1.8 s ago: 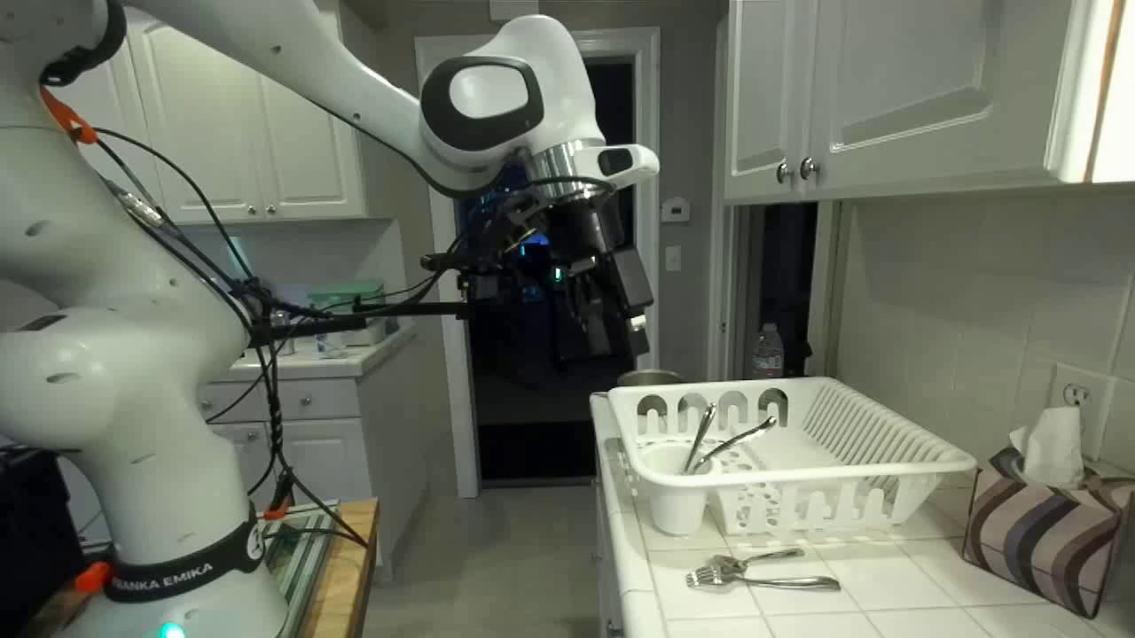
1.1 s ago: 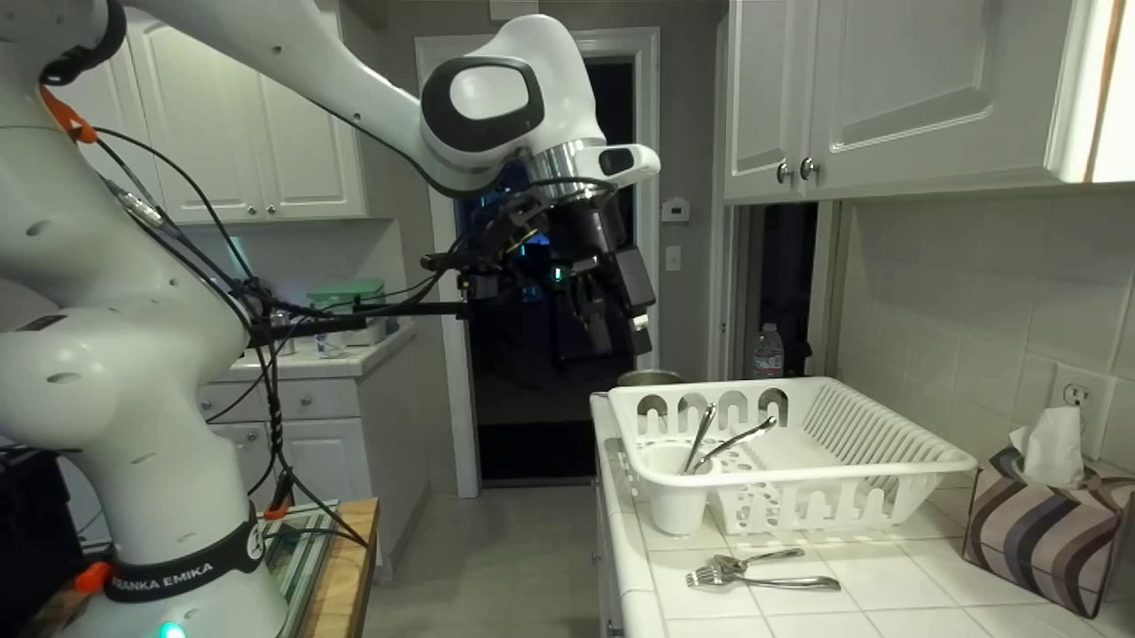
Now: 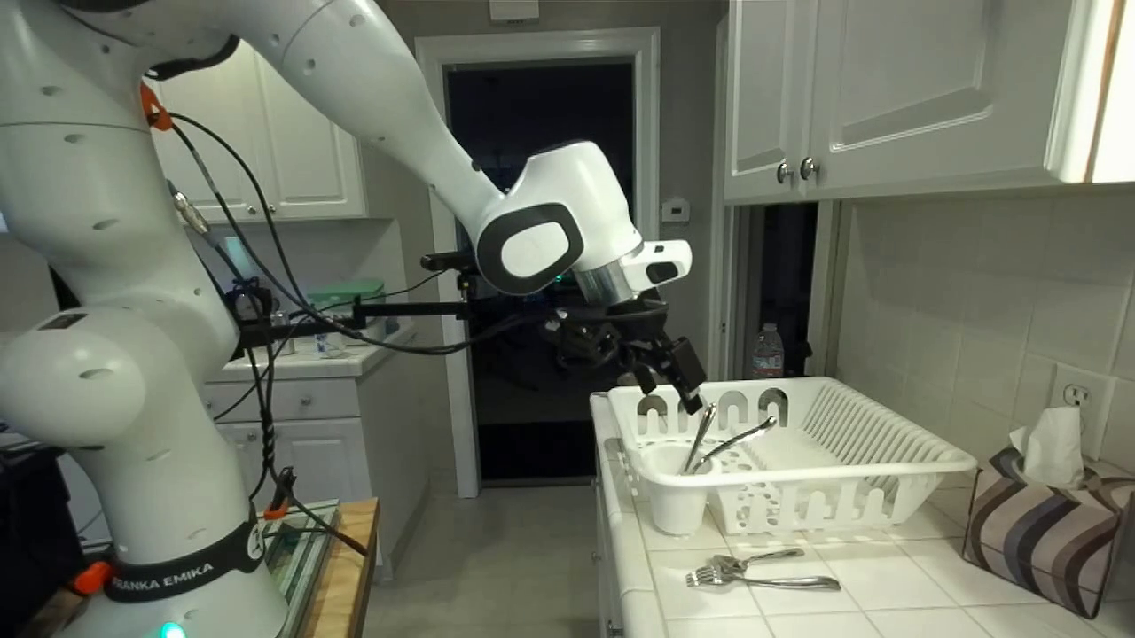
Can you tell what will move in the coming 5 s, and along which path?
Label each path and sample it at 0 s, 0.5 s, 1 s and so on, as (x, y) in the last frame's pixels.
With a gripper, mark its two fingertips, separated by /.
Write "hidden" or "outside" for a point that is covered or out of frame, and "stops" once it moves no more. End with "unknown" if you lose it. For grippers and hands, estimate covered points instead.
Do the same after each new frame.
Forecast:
gripper: (695, 409)/(653, 392) (718, 419)/(675, 403) (732, 428)/(688, 412) (747, 440)/(703, 423) (743, 441)/(701, 423) (747, 454)/(705, 435) (743, 451)/(710, 436) (739, 448)/(728, 443) (740, 442)/(737, 441) (746, 439)/(730, 433) (752, 437)/(716, 424)

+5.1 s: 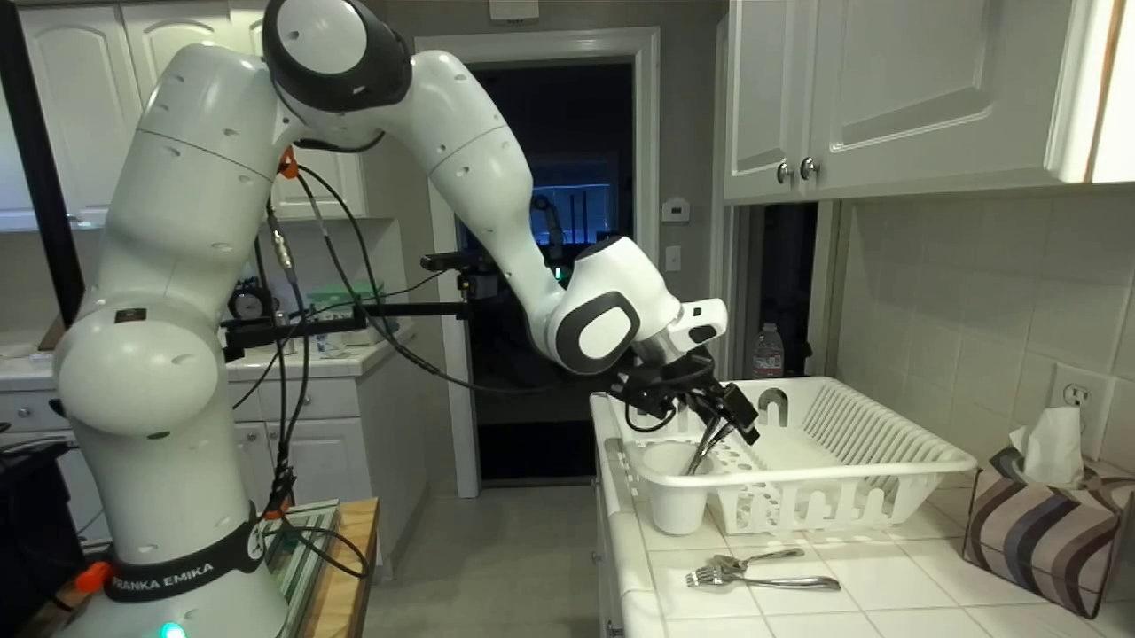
silver fork: (709, 448) (709, 448) (709, 445) (706, 445) (706, 443) (708, 438) (711, 411) (726, 394) (724, 393) (718, 393) (713, 402)
gripper: (752, 438)/(715, 424) (744, 444)/(706, 428) (726, 442)/(704, 433) (723, 443)/(706, 435) (719, 442)/(712, 439) (722, 439)/(715, 436) (731, 402)/(724, 399) (748, 383)/(741, 379) (746, 381)/(739, 378) (736, 382)/(729, 379) (726, 391)/(720, 388)

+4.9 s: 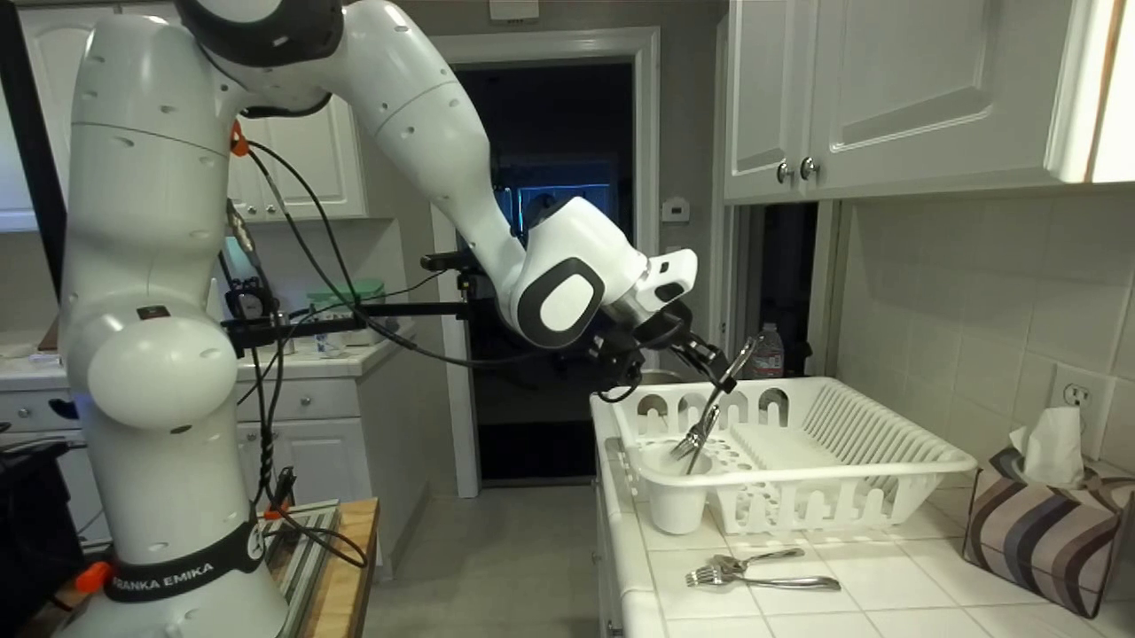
silver fork: (716, 397) (705, 415) (703, 428) (702, 442) (704, 451) (704, 452) (704, 452) (703, 451) (703, 451) stops
gripper: (730, 387)/(724, 383) (718, 407)/(712, 403) (719, 420)/(712, 416) (716, 425)/(709, 421) (723, 427)/(696, 414) (716, 437)/(682, 420) (717, 434)/(682, 417) (724, 438)/(692, 424) (723, 442)/(710, 437) (723, 441)/(716, 438) (731, 436)/(723, 433)

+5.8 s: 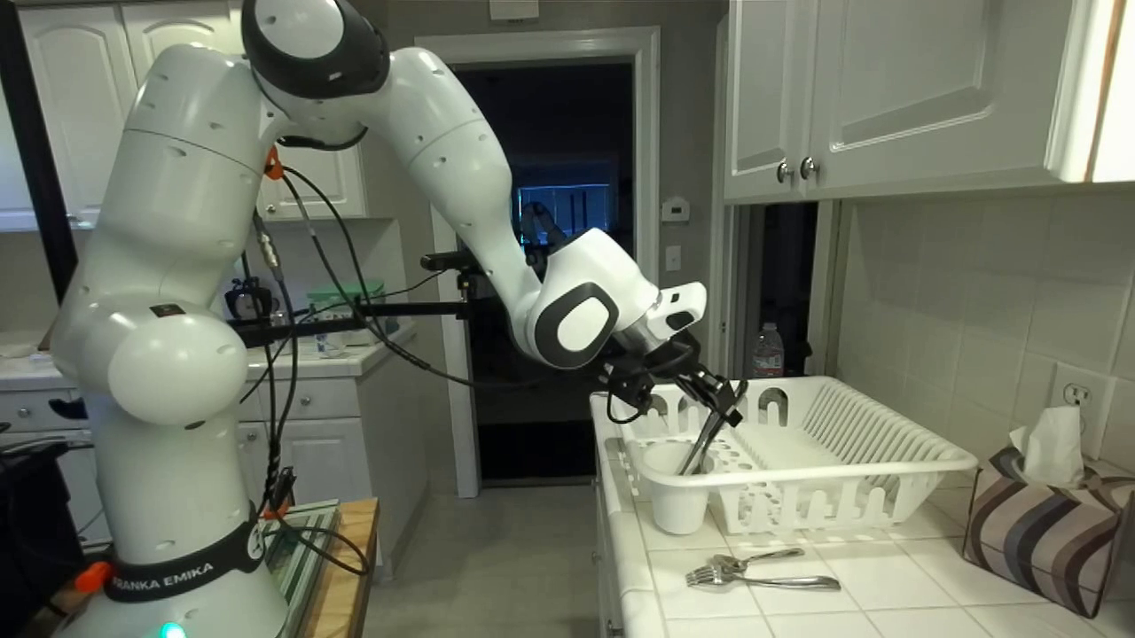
gripper: (736, 421)/(728, 417) (730, 432)/(722, 429) (726, 442)/(705, 433) (716, 440)/(708, 437) (718, 441)/(707, 437) (725, 440)/(697, 429) (725, 439)/(692, 425) (728, 450)/(700, 438) (724, 448)/(715, 444) (726, 449)/(719, 446) (738, 443)/(731, 440)

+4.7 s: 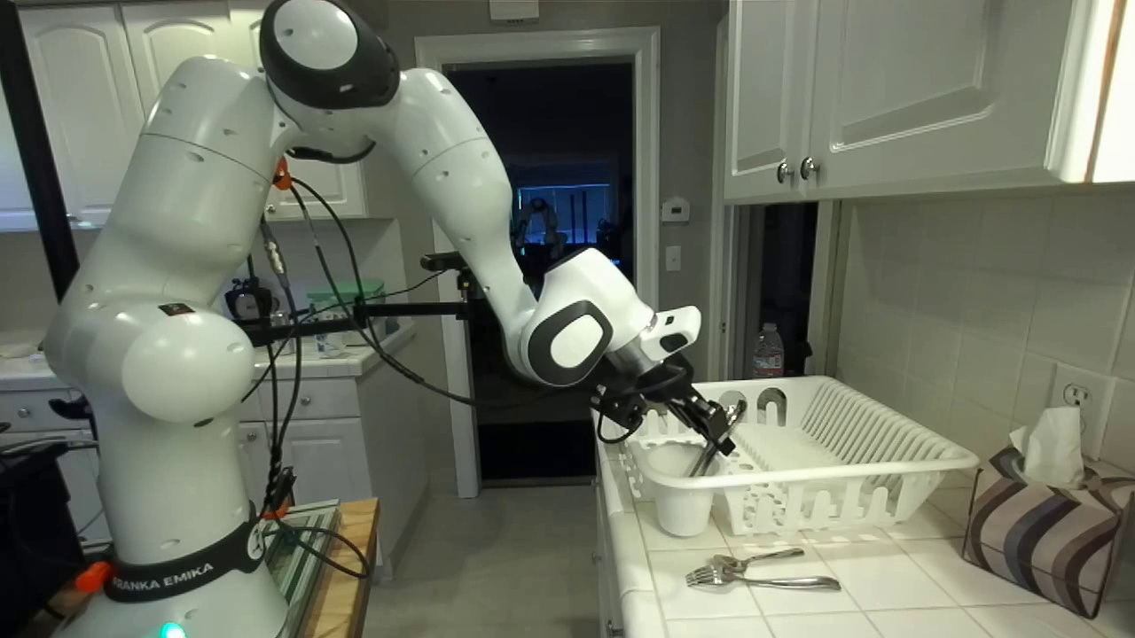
silver fork: (711, 448) (721, 435) (723, 429) (720, 441) (716, 457) stops
gripper: (728, 449)/(722, 446) (741, 438)/(734, 435) (744, 426)/(737, 423) (736, 429)/(726, 425) (723, 442)/(712, 437) (734, 439)/(707, 427) (736, 446)/(707, 435) (738, 450)/(704, 437) (733, 451)/(713, 443) (726, 448)/(719, 445) (731, 451)/(724, 448)

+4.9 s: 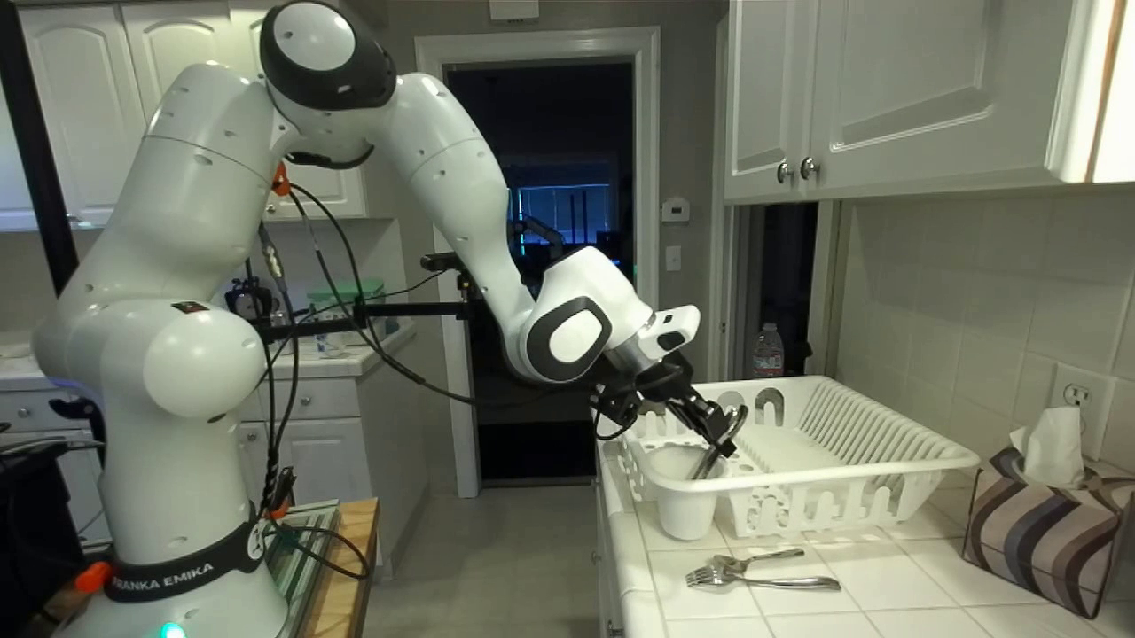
silver fork: (713, 454) (724, 442) (729, 429) (721, 429) (714, 440) (717, 452) stops
gripper: (729, 450)/(723, 447) (741, 442)/(735, 439) (748, 424)/(743, 421) (741, 420)/(736, 416) (723, 441)/(717, 437) (720, 454)/(711, 448) (720, 457)/(713, 452) (735, 447)/(712, 434) (733, 447)/(710, 435) (741, 456)/(711, 439) (741, 457)/(725, 448)

